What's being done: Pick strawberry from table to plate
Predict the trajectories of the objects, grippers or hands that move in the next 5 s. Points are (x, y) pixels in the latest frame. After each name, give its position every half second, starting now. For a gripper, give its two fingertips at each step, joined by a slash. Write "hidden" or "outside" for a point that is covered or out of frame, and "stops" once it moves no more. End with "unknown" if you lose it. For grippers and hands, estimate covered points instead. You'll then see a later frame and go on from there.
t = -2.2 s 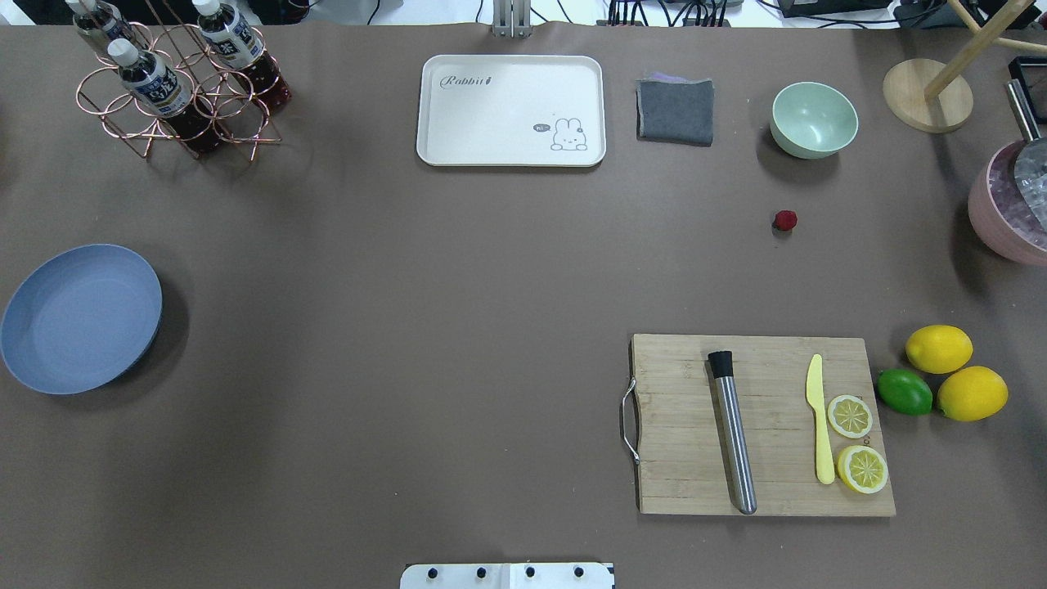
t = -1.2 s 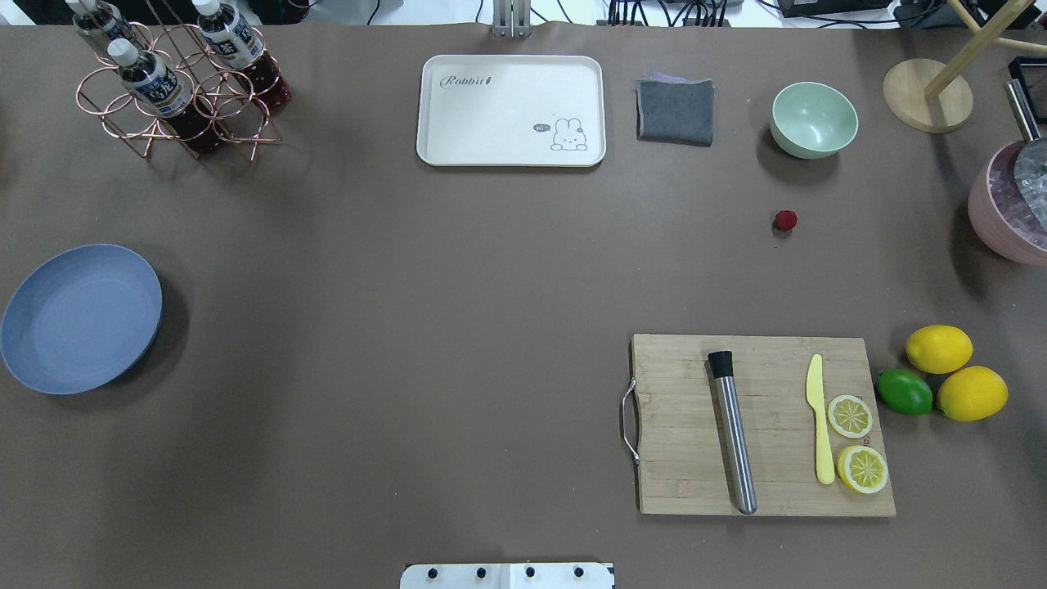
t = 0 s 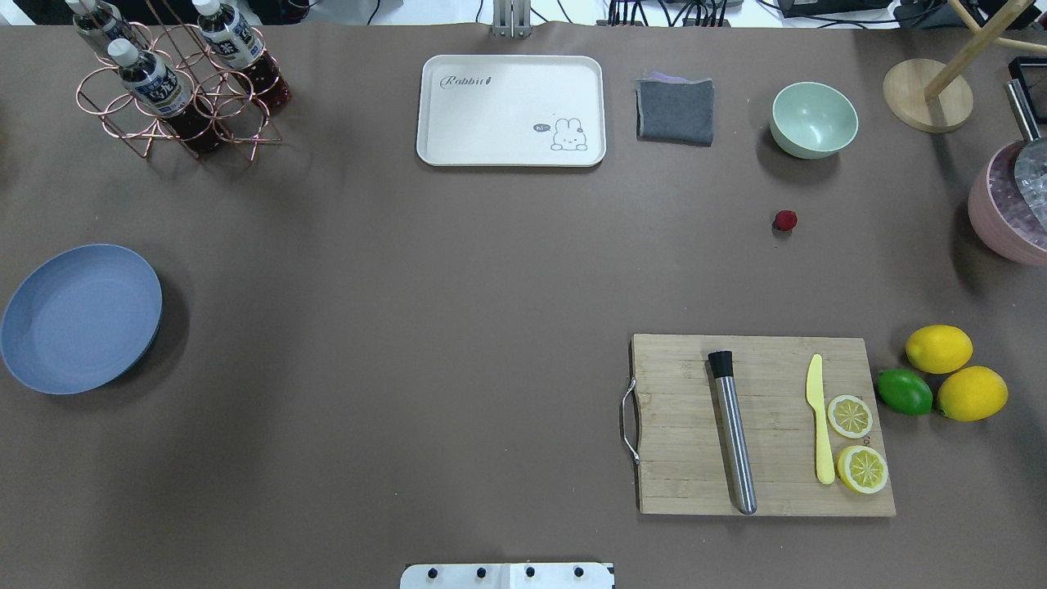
robot's left gripper: outside outside outside outside outside outside outside/(3, 290) outside/(33, 295) (2, 297)/(34, 300) (8, 302)/(35, 305) (18, 304)/(31, 305)

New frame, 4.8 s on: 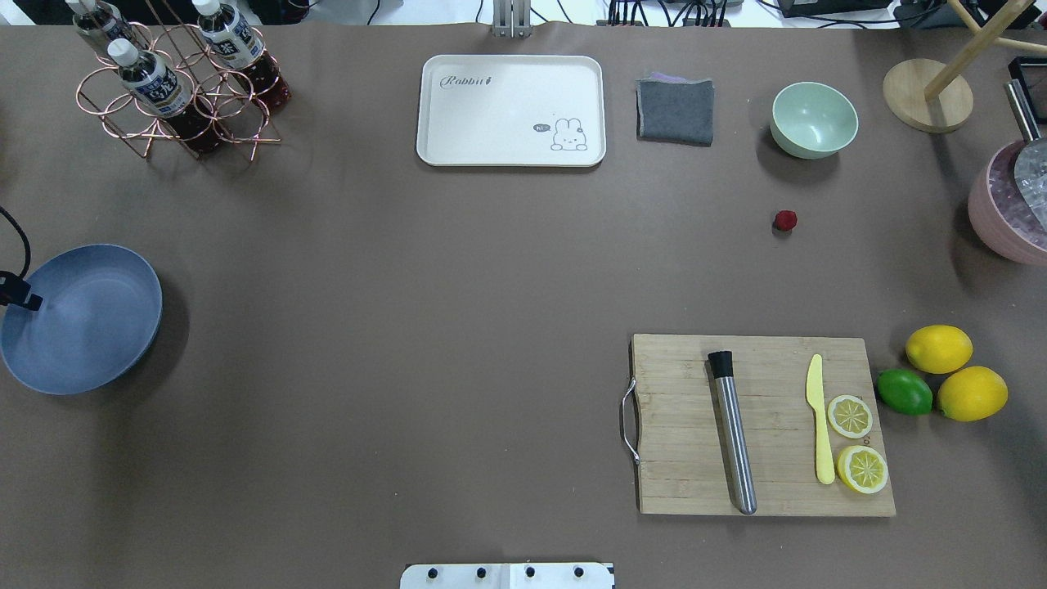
blue plate: (80, 319) (91, 312) (220, 296) (362, 279) (456, 281) (490, 306) (502, 320) stops
red strawberry: (785, 221) (785, 221) (785, 221) (785, 221) (785, 221) (785, 221) (785, 221) (785, 221) (740, 202) (644, 212) (557, 269)
robot's left gripper: (11, 303)/(34, 306) (34, 299)/(38, 300) (120, 257)/(122, 256) (299, 271)/(301, 270) (400, 306)/(403, 305) (420, 327)/(423, 326) (425, 337)/(428, 336) (421, 343)/(436, 338) (404, 346)/(450, 330) (390, 315)/(434, 300) (284, 231)/(334, 224)
robot's right gripper: outside outside (1027, 220)/outside (889, 201)/(946, 192) (804, 204)/(858, 197) (769, 214)/(822, 207) (764, 218)/(815, 209) (768, 220)/(793, 215) (735, 199)/(753, 195) (618, 206)/(637, 201) (526, 258)/(546, 255)

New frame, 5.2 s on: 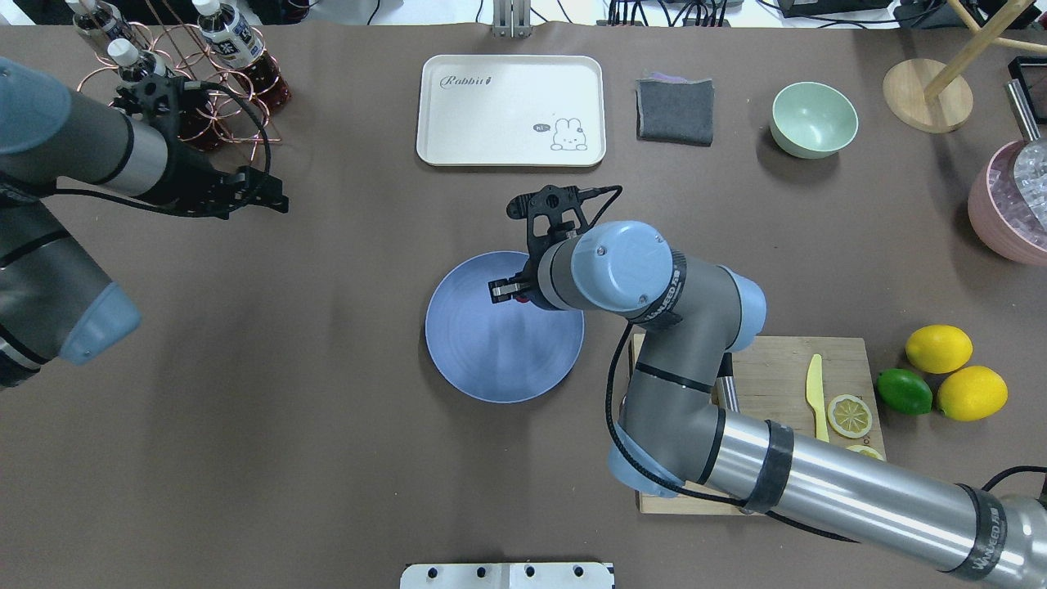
red strawberry: (520, 293) hidden hidden hidden (502, 332) stops
robot's left gripper: (234, 215)/(289, 209) (190, 211)/(245, 208) (182, 216)/(237, 213) (174, 210)/(229, 206) (60, 156)/(119, 157) outside outside outside outside outside outside
robot's right gripper: (508, 287)/(528, 282) (494, 320)/(514, 315) (492, 328)/(513, 322) (480, 323)/(534, 308) (559, 224)/(620, 213) (771, 136)/(830, 123) (1043, 121)/outside outside outside outside outside

